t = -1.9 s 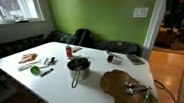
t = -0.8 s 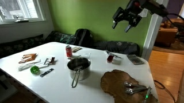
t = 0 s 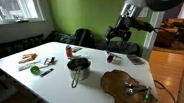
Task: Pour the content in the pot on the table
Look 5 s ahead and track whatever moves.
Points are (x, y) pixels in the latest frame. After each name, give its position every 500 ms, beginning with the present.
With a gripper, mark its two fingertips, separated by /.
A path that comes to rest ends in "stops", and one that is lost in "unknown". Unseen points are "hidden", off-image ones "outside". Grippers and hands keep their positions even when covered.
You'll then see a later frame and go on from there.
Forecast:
steel saucepan: (79, 70) (79, 70) (79, 70) (79, 70) (79, 70) (79, 70) (81, 66) (88, 58) (95, 50) (100, 48) (102, 44)
blue and black scissors: (79, 68) (79, 68) (79, 68) (79, 68) (79, 68) (79, 68) (81, 65) (88, 57) (95, 50) (99, 48) (101, 45)
gripper: (119, 46)/(107, 45) (108, 54)/(97, 56) (100, 58)/(89, 60) (97, 58)/(87, 60) (93, 63)/(82, 64) (93, 67)/(86, 68) (90, 66)/(89, 66) (87, 60)/(86, 60) (100, 45)/(99, 45) (109, 41)/(109, 41) (110, 37)/(110, 37)

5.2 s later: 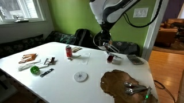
steel saucepan: (103, 41) (102, 41) (102, 41) (101, 40) (100, 41) (98, 45) (97, 49) (97, 43) (96, 38) (90, 40) (82, 45)
blue and black scissors: (102, 43) (101, 43) (101, 43) (100, 42) (99, 44) (97, 51) (95, 63) (93, 64) (92, 66) stops
blue tape roll: hidden hidden hidden hidden hidden hidden (97, 64) (91, 65) (87, 65) stops
gripper: (109, 33)/(108, 34) (105, 32)/(105, 33) (104, 32)/(104, 33) (100, 30)/(100, 31) (98, 32)/(98, 32) (94, 34)/(94, 35) (95, 34)/(95, 35) (99, 30)/(99, 30) (96, 28)/(96, 29) (94, 32)/(93, 32) (87, 39)/(87, 39)

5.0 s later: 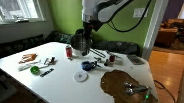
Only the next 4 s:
steel saucepan: (82, 45) (80, 52) (83, 54) (83, 52) (85, 50) (89, 47) (91, 46) (92, 47) (92, 49)
gripper: (87, 39)/(87, 39) (84, 43)/(84, 44) (91, 49)/(91, 50) (90, 49)/(90, 49) (96, 43)/(95, 43) (97, 46)/(97, 46) (100, 45)/(99, 45) (99, 48)/(99, 47) (99, 49)/(99, 49)

